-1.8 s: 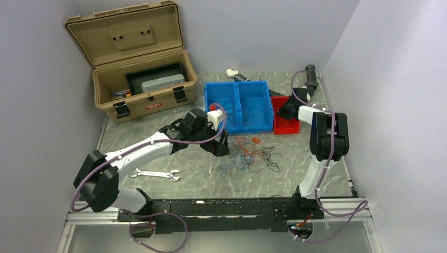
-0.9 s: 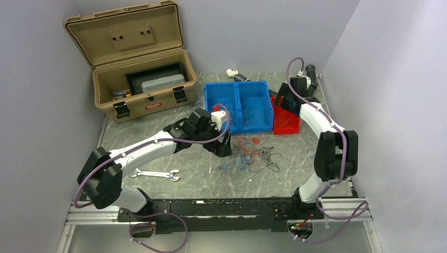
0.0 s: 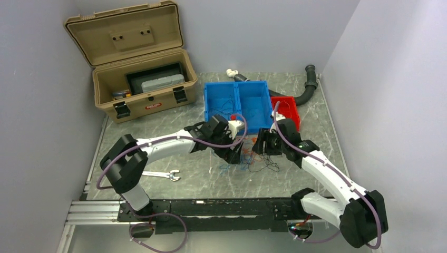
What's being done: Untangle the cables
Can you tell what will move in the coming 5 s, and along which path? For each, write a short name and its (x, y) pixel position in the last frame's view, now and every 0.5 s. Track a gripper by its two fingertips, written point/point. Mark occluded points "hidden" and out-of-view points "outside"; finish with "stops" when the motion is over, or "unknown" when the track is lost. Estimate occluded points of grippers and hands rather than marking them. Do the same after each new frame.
blue cable: (234, 164) (234, 166) (215, 147) (198, 142) (193, 140) (203, 117) (227, 84) (250, 78) (253, 102) (252, 112) (253, 113)
blue cable: (246, 157) (246, 157) (244, 150) (241, 149) (239, 148) (244, 151) stops
black cable: (264, 159) (264, 160) (266, 158) (273, 156) (277, 155) stops
black cable: (268, 157) (267, 159) (272, 159) (278, 155) (283, 153) stops
orange cable: (250, 145) (250, 145) (252, 145) (258, 146) (262, 147) stops
orange cable: (248, 150) (248, 150) (249, 148) (257, 150) (262, 152) (263, 152) stops
robot's left gripper: (229, 153)/(240, 162) (233, 163)/(233, 163) (212, 141)/(212, 141) (178, 126)/(178, 126) (189, 128)/(189, 128) (201, 103)/(201, 103) (222, 76)/(222, 76) (249, 70)/(249, 70) (246, 92)/(248, 93) (225, 97)/(238, 103) (199, 135)/(215, 144)
robot's right gripper: (253, 149)/(264, 149) (249, 155)/(256, 155) (265, 151)/(266, 151) (281, 148)/(281, 148) (267, 141)/(280, 145) (266, 139)/(279, 141) (272, 133)/(285, 137) (285, 128)/(299, 134) (288, 127)/(302, 134) (275, 134)/(288, 138) (263, 144)/(277, 147)

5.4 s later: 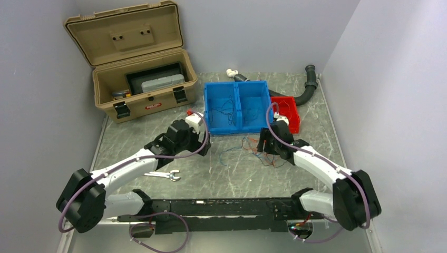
blue cable: (244, 152) (240, 154) (228, 159) (228, 156) (227, 158) (227, 159) (228, 157) (228, 152) stops
black cable: (278, 155) (275, 155) (262, 155) (256, 157) (256, 157) (255, 147) (259, 132) (253, 123) (244, 128) (233, 126) (222, 120)
black cable: (284, 153) (280, 153) (266, 154) (260, 155) (260, 155) (260, 143) (265, 127) (262, 116) (252, 121) (250, 124) (256, 125)
orange cable: (263, 147) (257, 147) (240, 146) (238, 145) (241, 146) (242, 146) (246, 145) (252, 144) (250, 145) (247, 145) (245, 145)
orange cable: (265, 153) (259, 153) (236, 150) (234, 148) (238, 150) (240, 150) (244, 149) stops
robot's left gripper: (194, 136)/(210, 145) (205, 140)/(219, 152) (207, 138)/(220, 151) (215, 141)/(226, 153) (229, 135)/(241, 147) (228, 144)/(237, 153) (233, 151)/(233, 151) (219, 138)/(228, 150) (221, 134)/(230, 151) (239, 131)/(243, 136) (192, 114)/(192, 114)
robot's right gripper: (258, 146)/(272, 148) (252, 148)/(252, 148) (241, 132)/(244, 132) (251, 140)/(263, 140) (256, 149)/(270, 151) (263, 143)/(263, 143) (273, 114)/(274, 114) (268, 106)/(269, 106) (254, 115)/(254, 115) (249, 116)/(249, 116) (283, 123)/(283, 124)

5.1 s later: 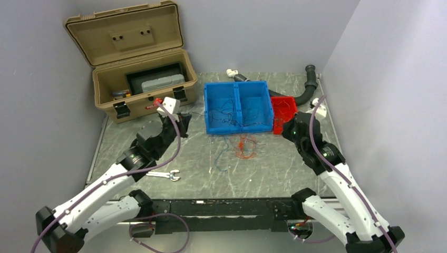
blue cable: (226, 152) (226, 152) (226, 152) (225, 151) (229, 151) (241, 149) (247, 149) (249, 149) (252, 150) (252, 150) (249, 147)
black cable: (221, 120) (213, 126) (205, 125) (198, 121) (178, 123) (152, 128) (179, 116) (197, 104) (220, 89) (222, 108) (222, 112)
black cable: (257, 125) (252, 141) (248, 144) (245, 143) (252, 139) (273, 131) (271, 130) (268, 131) (265, 132) (265, 132) (252, 135)
orange cable: (245, 145) (239, 149) (235, 149) (231, 149) (240, 149) (268, 148) (269, 146) (264, 147) (258, 148) (257, 149) (248, 151)
orange cable: (246, 150) (241, 151) (237, 152) (234, 152) (243, 151) (270, 151) (269, 150) (263, 150) (255, 151) (254, 152) (245, 154)
robot's left gripper: (191, 114)/(191, 114) (185, 120)/(185, 120) (192, 113)/(192, 113) (192, 114)/(192, 114) (160, 106)/(160, 106) (141, 107)/(141, 107) (176, 97)/(176, 97) (207, 67)/(207, 67) (214, 67)/(214, 67) (222, 82)/(222, 82) (215, 93)/(230, 96)
robot's right gripper: (285, 124)/(285, 124) (292, 126)/(298, 129) (249, 139)/(262, 137) (227, 155)/(243, 149) (252, 143)/(255, 144) (288, 142)/(290, 143) (279, 143)/(280, 143) (271, 145)/(272, 145) (267, 149)/(267, 149) (266, 149)/(267, 149) (254, 153)/(255, 153)

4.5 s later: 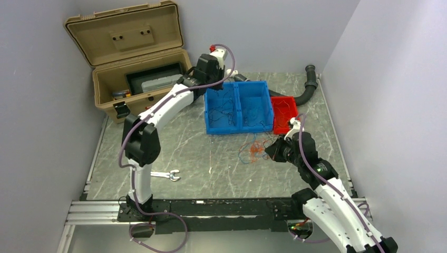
blue cable: (252, 150) (249, 147) (244, 149) (241, 151) (241, 153) stops
black cable: (265, 132) (251, 135) (242, 135) (238, 135) (238, 133) (237, 131) (234, 122) (226, 111) (223, 109) stops
orange cable: (257, 149) (247, 152) (240, 153) (237, 155) (236, 158) (236, 160) (238, 161) stops
orange cable: (254, 152) (244, 154) (238, 156) (235, 158) (235, 161) (235, 164) (237, 165) stops
robot's left gripper: (223, 83)/(223, 83) (214, 94)/(229, 97) (214, 105)/(228, 111) (226, 135)/(239, 127) (234, 134)/(241, 129) (240, 119)/(240, 119) (242, 106)/(242, 106) (227, 86)/(227, 86) (215, 87)/(230, 86) (202, 102)/(219, 106) (198, 138)/(212, 147)
robot's right gripper: (266, 150)/(267, 150) (252, 154)/(253, 154) (247, 152)/(247, 152) (246, 153)/(247, 152) (246, 153)/(247, 153) (245, 157)/(256, 154) (241, 153)/(254, 149) (249, 145)/(262, 142) (254, 146)/(268, 144) (247, 154)/(262, 153) (239, 166)/(251, 164)

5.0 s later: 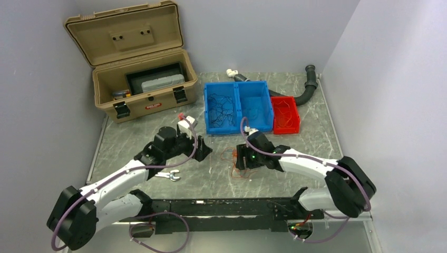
blue cable: (240, 156) (231, 155) (230, 156) (230, 157) (231, 157) (231, 156) (235, 147) (236, 139) (233, 140) (225, 140) (217, 143)
orange cable: (240, 161) (231, 159) (231, 158) (231, 158) (231, 158) (231, 156) (234, 147) (236, 135) (236, 130) (253, 125) (276, 125)
orange cable: (239, 165) (233, 164) (233, 164) (233, 165) (233, 165) (233, 163) (235, 157) (236, 151) (234, 150) (225, 145) (220, 145)
robot's left gripper: (198, 140)/(212, 149) (200, 139)/(213, 150) (212, 143)/(222, 155) (216, 147)/(225, 159) (216, 148)/(225, 159) (216, 146)/(225, 158) (214, 144)/(223, 157) (215, 143)/(224, 156) (221, 147)/(226, 154) (214, 142)/(214, 142) (185, 135)/(185, 135)
robot's right gripper: (236, 166)/(248, 164) (226, 157)/(238, 153) (241, 156)/(253, 154) (235, 158)/(241, 157) (232, 158)/(241, 155) (237, 160)/(237, 160) (236, 124)/(237, 124) (245, 113)/(245, 113) (242, 111)/(242, 110) (282, 102)/(283, 102) (322, 113)/(322, 113)

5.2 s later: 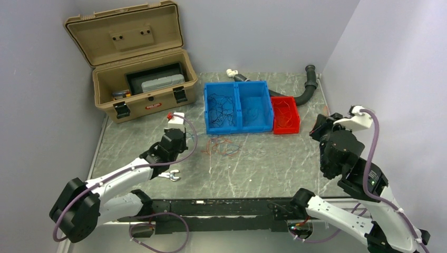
orange cable: (283, 126) (272, 130) (282, 113) (289, 103) (289, 101) (278, 102) (275, 103) (293, 73) (294, 83) (286, 111) (285, 117)
robot's right gripper: (319, 114)/(320, 114) (289, 114)/(290, 114) (296, 81)/(296, 81) (311, 56)/(312, 56) (320, 33)/(321, 33) (296, 57)/(296, 57) (285, 73)/(285, 73) (315, 34)/(316, 34) (317, 36)/(317, 36) (305, 75)/(305, 75) (290, 106)/(290, 106)

